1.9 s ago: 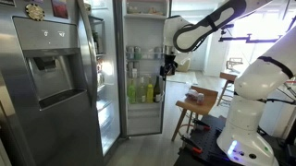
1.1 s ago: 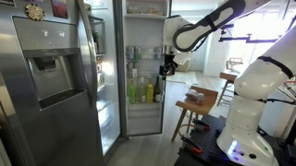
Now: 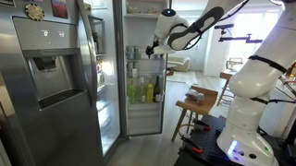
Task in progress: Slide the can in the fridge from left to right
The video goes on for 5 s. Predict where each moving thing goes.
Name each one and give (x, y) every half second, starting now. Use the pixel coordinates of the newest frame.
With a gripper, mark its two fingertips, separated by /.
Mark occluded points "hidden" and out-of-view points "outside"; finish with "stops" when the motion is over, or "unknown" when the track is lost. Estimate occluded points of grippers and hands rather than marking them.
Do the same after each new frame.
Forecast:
gripper: (160, 56)/(149, 57) (156, 51)/(146, 52) (152, 50)/(142, 51) (147, 49)/(138, 49) (143, 49)/(134, 49) (141, 50)/(132, 49) (141, 51)/(132, 50) (141, 51)/(132, 51) (140, 51)/(134, 51) (141, 51)/(136, 51) (144, 50)/(136, 51)

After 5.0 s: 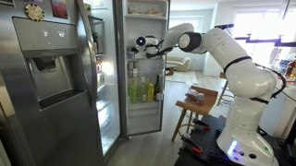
gripper: (144, 50)/(136, 51) (145, 50)/(136, 51) (147, 49)/(139, 50) (155, 50)/(147, 51) (154, 50)/(146, 51) (154, 52)/(146, 53) (153, 52)/(145, 53) (151, 47)/(143, 47) (151, 35)/(142, 36) (150, 31)/(141, 32) (148, 30)/(138, 30)

